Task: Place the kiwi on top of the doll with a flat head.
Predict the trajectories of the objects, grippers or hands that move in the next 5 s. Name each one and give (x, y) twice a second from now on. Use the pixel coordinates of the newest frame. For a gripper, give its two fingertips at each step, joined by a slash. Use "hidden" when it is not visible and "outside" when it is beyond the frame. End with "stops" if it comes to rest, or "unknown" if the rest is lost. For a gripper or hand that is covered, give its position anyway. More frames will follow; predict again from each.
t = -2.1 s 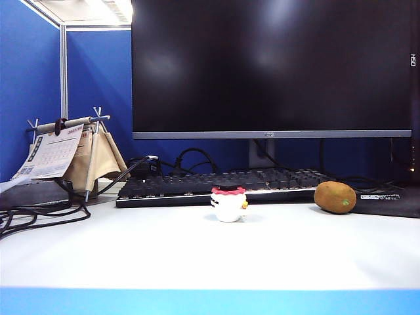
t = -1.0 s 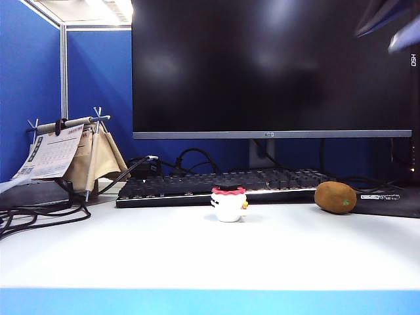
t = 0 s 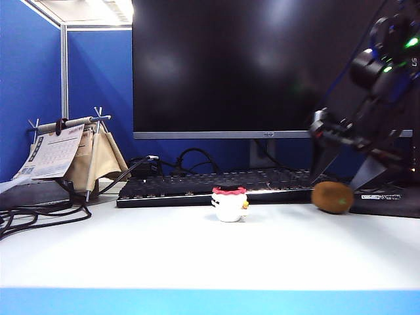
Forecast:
brown kiwi: (333, 198) (333, 197) (336, 196) (329, 163) (300, 93) (242, 114) (233, 134) (233, 159) (233, 167) stops
robot's left gripper: outside/(3, 46) outside/(2, 46) outside/(2, 46) outside/(7, 35) outside/(15, 23) outside/(17, 21) outside/(14, 24) outside/(15, 16) stops
robot's right gripper: (311, 180)/(351, 191) (310, 203)/(349, 210) (315, 206)/(340, 210) (302, 165)/(325, 176) (262, 83)/(283, 97) (218, 126)/(239, 136) (208, 153)/(230, 161) (210, 175)/(231, 182) (208, 174)/(230, 181) (206, 174)/(233, 182) (199, 170)/(235, 181)

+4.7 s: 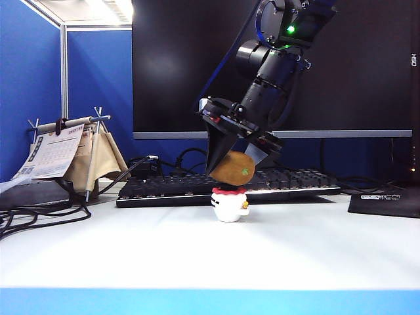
robot's left gripper: outside/(14, 17) outside/(14, 19) (1, 57)/(18, 18) (12, 86)/(13, 85) (39, 91)/(39, 91) (79, 159)/(80, 159) (99, 175)/(99, 175) (63, 242)/(64, 242) (61, 247)/(62, 247) (62, 246)/(62, 246) (67, 235)/(68, 235)
robot's right gripper: (206, 174)/(233, 182) (198, 161)/(233, 172) (252, 33)/(270, 44) outside/(330, 0) (371, 72)/(394, 82) (389, 147)/(413, 157) (412, 206)/outside outside stops

